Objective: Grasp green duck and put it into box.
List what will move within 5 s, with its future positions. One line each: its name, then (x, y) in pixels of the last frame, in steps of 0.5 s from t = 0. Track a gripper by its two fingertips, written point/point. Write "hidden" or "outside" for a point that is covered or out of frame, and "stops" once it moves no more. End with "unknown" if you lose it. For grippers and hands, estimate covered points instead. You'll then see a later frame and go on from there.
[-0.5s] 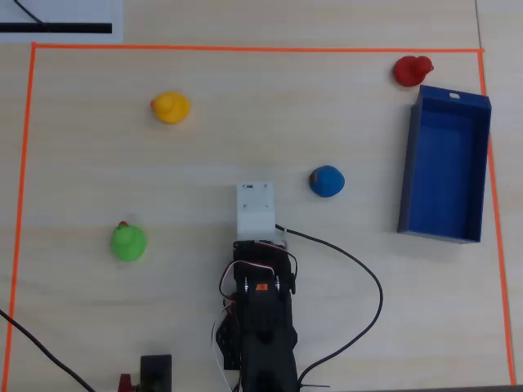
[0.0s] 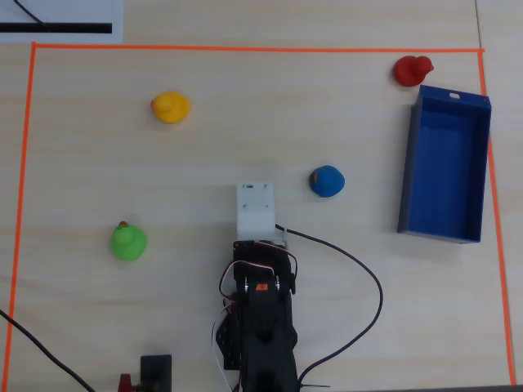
gripper: (258, 243)/(258, 243) (258, 243)/(258, 243) (258, 243)/(258, 243) (258, 243)/(258, 243) (258, 243)/(258, 243) (258, 243)/(258, 243) (258, 245)/(258, 245) (190, 174)/(189, 174) (180, 268)/(158, 282) (164, 240)/(131, 260) (139, 226)/(105, 244)

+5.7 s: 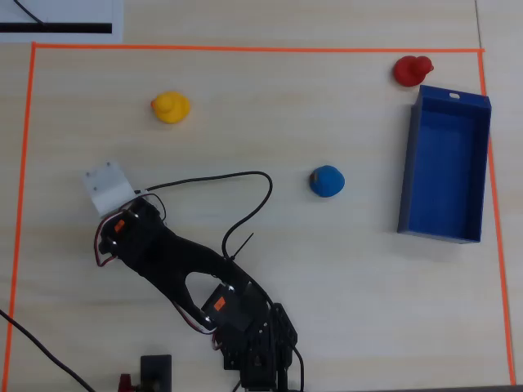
gripper: (142, 229)/(109, 245) (147, 229)/(120, 242) (154, 207)/(148, 208) (346, 78)/(341, 75) (493, 145)/(490, 140) (481, 162)/(479, 158) (457, 178)/(453, 173) (467, 167)/(456, 152) (283, 135)/(283, 135) (255, 234)/(255, 234) (254, 244)/(254, 244)

